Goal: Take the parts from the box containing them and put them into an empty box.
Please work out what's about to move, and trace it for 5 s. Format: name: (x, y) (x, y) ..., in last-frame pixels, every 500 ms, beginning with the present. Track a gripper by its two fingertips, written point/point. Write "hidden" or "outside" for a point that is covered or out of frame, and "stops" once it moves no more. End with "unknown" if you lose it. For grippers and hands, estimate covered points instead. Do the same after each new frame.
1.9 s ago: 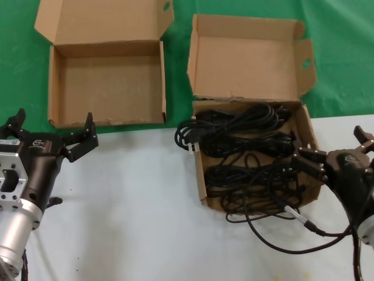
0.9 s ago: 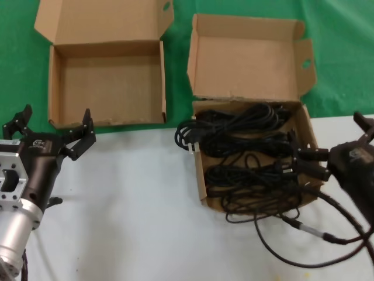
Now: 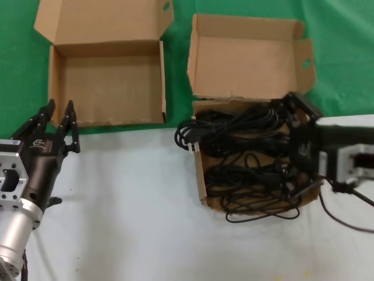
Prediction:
bundled black power cable: (228, 125) (228, 125) (228, 125) (226, 125) (211, 109) (173, 71) (125, 44) (108, 42) (101, 79) (99, 88) (99, 88)
robot's left gripper: (50, 102)/(71, 103) (58, 101)/(64, 102) stops
robot's right gripper: (262, 179)/(261, 111) (245, 163)/(232, 106) (228, 152)/(217, 107) (218, 142)/(212, 120) (212, 124)/(210, 115) (171, 77)/(169, 67) (117, 52)/(115, 42) (111, 39)/(109, 23) (140, 33)/outside (185, 37)/outside (199, 55)/outside

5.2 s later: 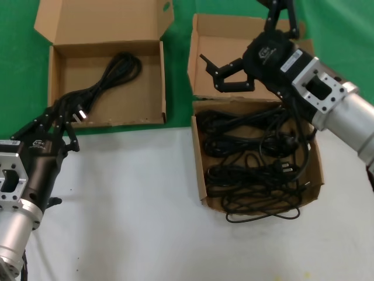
robot's left gripper: (58, 102)/(63, 102) (50, 104)/(68, 105) (34, 108)/(78, 110) (24, 113)/(82, 115) (17, 117)/(83, 119) stops
robot's right gripper: (202, 59)/outside (218, 71)/(271, 21) (236, 85)/(293, 47) (256, 102)/(315, 76) (277, 121)/(337, 106) (290, 133)/(350, 124) stops

